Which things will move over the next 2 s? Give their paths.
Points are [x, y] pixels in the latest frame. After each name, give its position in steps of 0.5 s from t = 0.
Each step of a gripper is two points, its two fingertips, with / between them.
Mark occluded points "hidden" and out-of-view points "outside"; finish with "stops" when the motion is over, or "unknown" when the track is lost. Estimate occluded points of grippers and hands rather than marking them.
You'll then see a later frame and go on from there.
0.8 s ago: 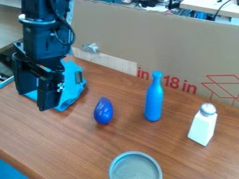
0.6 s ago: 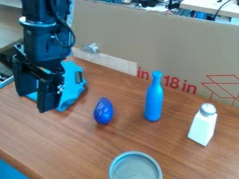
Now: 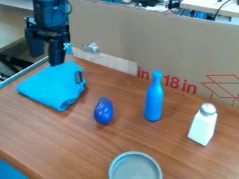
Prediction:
folded blue cloth: [53, 85] [52, 86] [48, 93] [43, 100] [41, 104]
black robot gripper: [38, 56]/[56, 65] [47, 60]/[66, 67] [43, 76]/[62, 83] [40, 92]/[59, 99] [37, 102]/[57, 108]

